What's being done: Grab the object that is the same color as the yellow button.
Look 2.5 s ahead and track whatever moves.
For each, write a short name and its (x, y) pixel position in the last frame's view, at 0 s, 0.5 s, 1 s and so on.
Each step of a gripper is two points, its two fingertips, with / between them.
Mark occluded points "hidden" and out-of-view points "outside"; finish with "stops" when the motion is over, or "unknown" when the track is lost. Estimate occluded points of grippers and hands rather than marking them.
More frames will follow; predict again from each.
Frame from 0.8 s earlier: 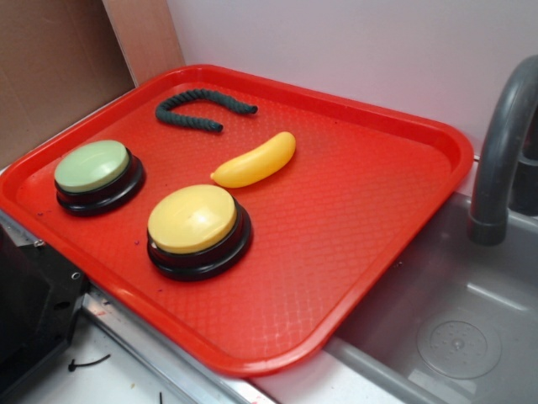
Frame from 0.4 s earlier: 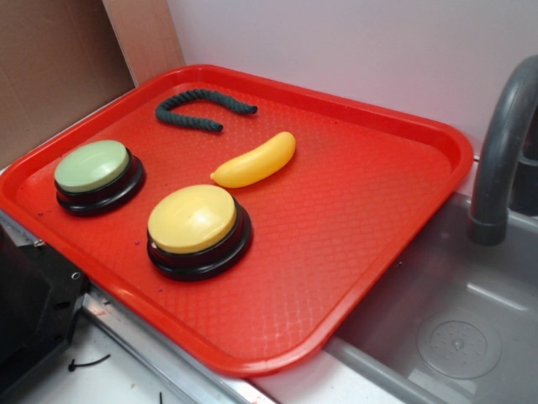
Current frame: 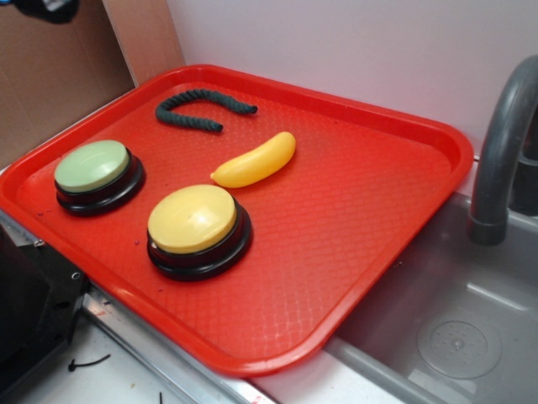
yellow toy banana: (256, 162) (256, 162) (256, 162) (256, 163) (257, 165) (240, 142)
robot's right gripper: (20, 1)/(69, 13) (143, 52)/(197, 58) (219, 114)/(276, 124) (245, 161)/(299, 177) (260, 168)/(298, 177) (254, 128)/(289, 135)

